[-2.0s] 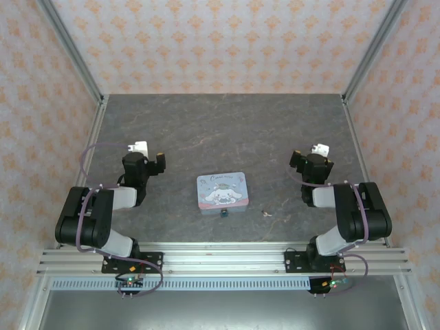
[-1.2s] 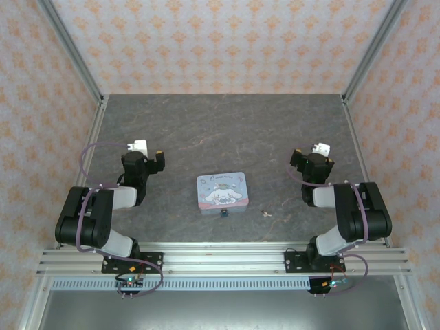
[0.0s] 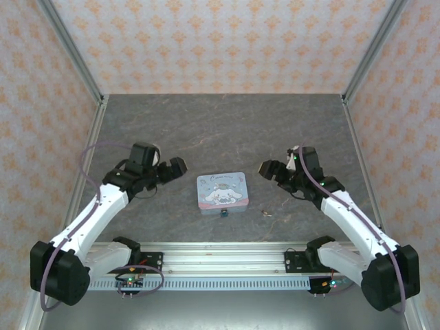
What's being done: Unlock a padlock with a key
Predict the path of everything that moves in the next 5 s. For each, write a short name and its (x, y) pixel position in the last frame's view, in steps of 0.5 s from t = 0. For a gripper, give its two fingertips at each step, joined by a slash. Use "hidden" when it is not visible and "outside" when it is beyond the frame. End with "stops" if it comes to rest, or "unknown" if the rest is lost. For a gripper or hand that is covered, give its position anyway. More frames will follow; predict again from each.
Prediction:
blue cartoon tin box: (223, 193) (223, 193) (223, 193) (223, 184) (223, 168) (223, 162) stops
small teal padlock: (224, 213) (224, 213) (224, 213) (224, 204) (223, 187) (223, 179) stops
robot's left gripper: (166, 178)/(186, 169) (186, 193)/(204, 184) (195, 193)/(207, 187) (204, 186)/(213, 181) (206, 160)/(215, 155) (200, 160)/(217, 151) (182, 150)/(203, 142) (171, 164)/(192, 154) (176, 171)/(197, 160) (188, 173)/(209, 164) (189, 173)/(210, 164)
robot's right gripper: (258, 173)/(272, 177) (244, 187)/(258, 191) (238, 189)/(249, 192) (236, 181)/(242, 183) (236, 158)/(241, 161) (234, 155)/(246, 160) (245, 151)/(265, 155) (252, 179)/(266, 178) (255, 206)/(266, 203) (255, 212)/(264, 209) (255, 214)/(264, 211)

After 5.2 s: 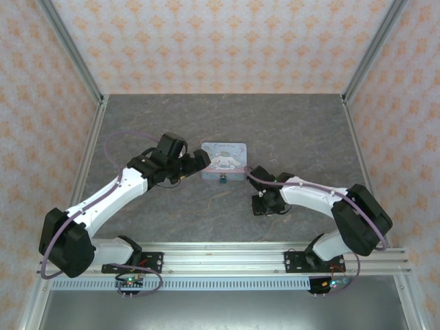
small silver keys on ring: (266, 214) (266, 214) hidden hidden hidden (254, 210) hidden hidden hidden (248, 209) hidden
robot's right gripper: (255, 215)/(263, 212) (258, 214)/(263, 212) (260, 213)/(261, 213) (256, 212)/(256, 212) (250, 208)/(250, 208) (246, 209)/(254, 208) (247, 210)/(256, 209) (248, 213)/(256, 211) (249, 211)/(250, 211) (238, 207)/(247, 204) (242, 211)/(250, 209)

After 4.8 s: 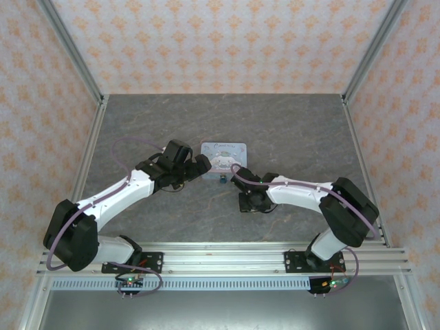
robot's left gripper: (190, 179)/(210, 168) (191, 178)/(211, 167) (192, 177)/(212, 167) (192, 177)/(212, 167) (193, 179)/(213, 168) (194, 179)/(214, 169) (194, 180)/(214, 170) (198, 181)/(218, 170) (211, 179)/(225, 172) (219, 184)/(230, 178) (223, 186)/(233, 181)
robot's right gripper: (242, 211)/(251, 208) (242, 212)/(249, 209) (242, 212)/(247, 211) (242, 213)/(247, 211) (245, 211)/(245, 211) (240, 211)/(240, 211) (239, 209)/(239, 209) (234, 206)/(234, 206) (231, 200)/(231, 200) (229, 197)/(229, 197) (229, 196)/(229, 196)

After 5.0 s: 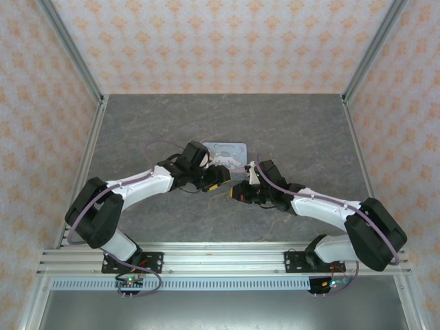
small silver keys on ring: (229, 196) (228, 195) (228, 194) (228, 194) (230, 185) (231, 174) (231, 159) (229, 144) (229, 141) (230, 142) (231, 145)
robot's left gripper: (223, 186)/(233, 181) (226, 188)/(234, 184) (229, 190)/(234, 187) (233, 188)/(233, 188) (236, 176)/(236, 176) (237, 163)/(238, 163) (233, 150)/(233, 150) (231, 136)/(231, 136) stops
robot's right gripper: (229, 196)/(229, 196) (228, 195)/(228, 195) (228, 194)/(228, 194) (228, 194)/(228, 194) (238, 174)/(243, 175) (235, 171)/(241, 171) (237, 156)/(241, 162) (235, 144)/(235, 155) (229, 139)/(228, 149) (227, 139)/(227, 146) (227, 142)/(227, 142)

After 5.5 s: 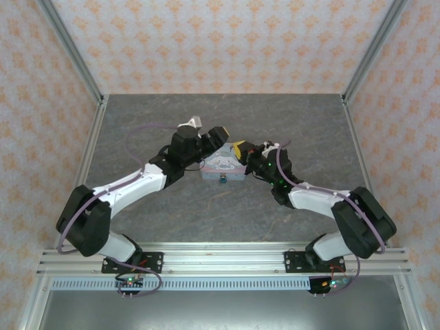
small silver keys on ring: (232, 147) (241, 157) (245, 159) (245, 158) (245, 158) (245, 158) (245, 158) (243, 157) (238, 151) (238, 147) (239, 145)
robot's left gripper: (220, 142)/(230, 135) (208, 152)/(222, 140) (230, 164)/(237, 155) (238, 157)/(241, 150) (242, 159)/(244, 154) (245, 157)/(247, 154) (248, 156)/(249, 155) (245, 154)/(246, 154) (239, 145)/(239, 145) (240, 144)/(240, 144) (240, 141)/(240, 141)
robot's right gripper: (232, 147)/(232, 147) (240, 157)/(240, 157) (245, 159)/(245, 159) (245, 157)/(245, 157) (245, 157)/(245, 157) (245, 157)/(245, 157) (245, 157)/(245, 157) (258, 152)/(263, 158) (246, 151)/(250, 153) (237, 144)/(240, 145) (235, 144)/(237, 145)

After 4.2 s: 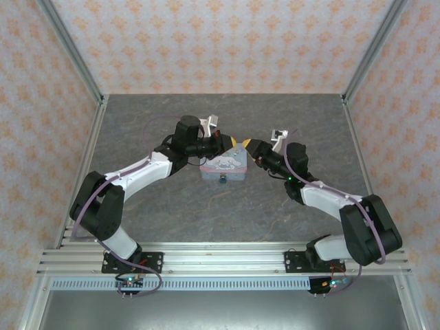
robot's right gripper: (240, 147)/(244, 148) (236, 143)/(238, 144) (235, 145)/(236, 147) (235, 145)/(236, 146) (235, 145)/(235, 146) (234, 144)/(236, 147) (234, 142)/(235, 144) (233, 142)/(236, 145) (238, 139)/(240, 141) (236, 140)/(238, 141) (236, 141)/(237, 143)

